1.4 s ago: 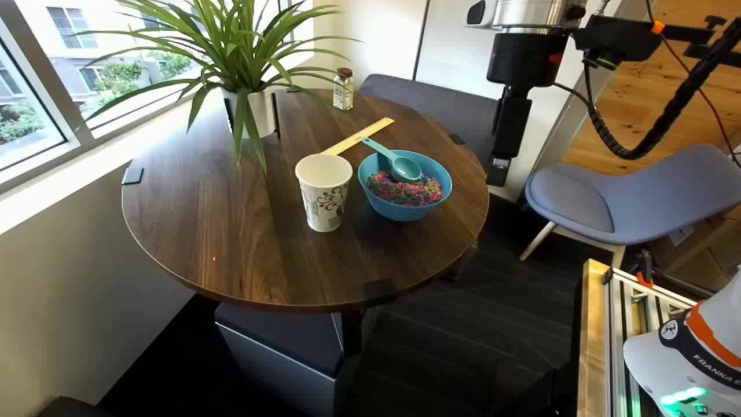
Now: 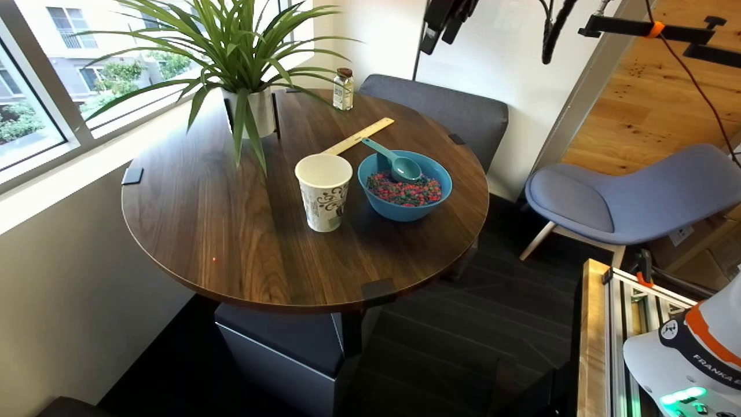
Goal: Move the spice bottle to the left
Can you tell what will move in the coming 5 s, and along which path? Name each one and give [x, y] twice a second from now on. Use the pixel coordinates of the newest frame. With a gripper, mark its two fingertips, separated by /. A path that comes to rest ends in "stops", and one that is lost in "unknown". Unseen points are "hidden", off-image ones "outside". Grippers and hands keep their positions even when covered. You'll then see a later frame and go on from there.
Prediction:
spice bottle with brown cap: [343, 89] [343, 89] [343, 89] [343, 89] [343, 89] [343, 89] [342, 89] [341, 83] [339, 71] [358, 41] [373, 36]
gripper: [445, 41]/[425, 51] [424, 39]/[400, 42] [405, 37]/[381, 42] [375, 60]/[353, 65] [357, 59]/[335, 63] [356, 67]/[335, 73] [354, 76]/[334, 83] [348, 79]/[338, 84] [347, 64]/[336, 68] [366, 23]/[354, 25] [383, 25]/[371, 25]

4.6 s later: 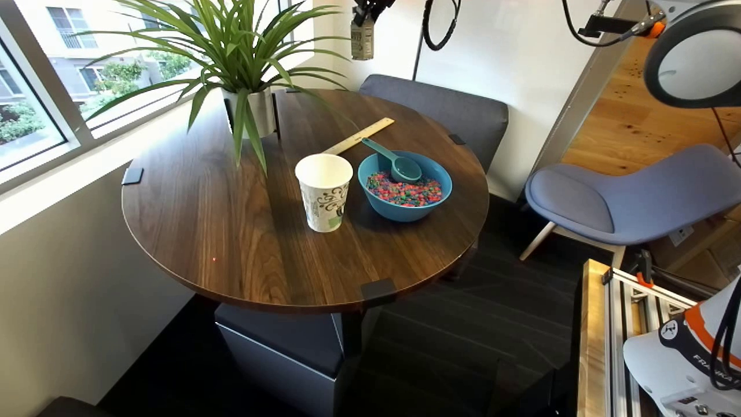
spice bottle with brown cap: [362, 35] [375, 36] [375, 37] [391, 26] [429, 27] [437, 47] [440, 71] [443, 95] [432, 119] [423, 138] [419, 147]
gripper: [370, 22]/[358, 24] [384, 23]/[372, 23] [384, 26]/[371, 26] [399, 15]/[388, 16] [439, 13]/[430, 13] [460, 33]/[453, 34] [453, 36]/[443, 39] [451, 84]/[441, 89] [439, 111]/[429, 117] [431, 128]/[421, 134] [428, 135]/[416, 143]

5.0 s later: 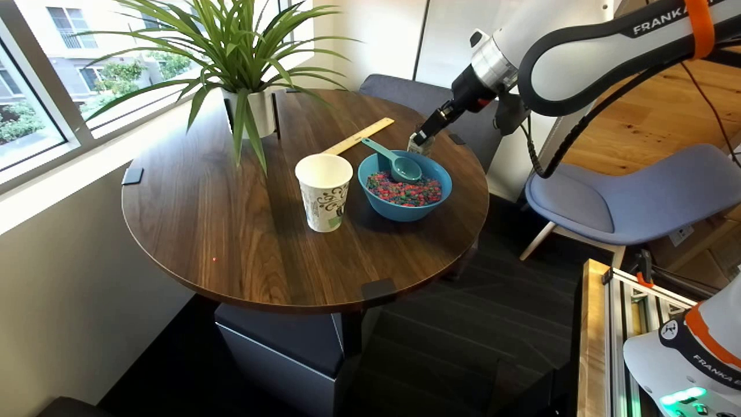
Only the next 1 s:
gripper: [428, 135]/[416, 143] [440, 117]/[425, 130] [460, 93]/[460, 107]

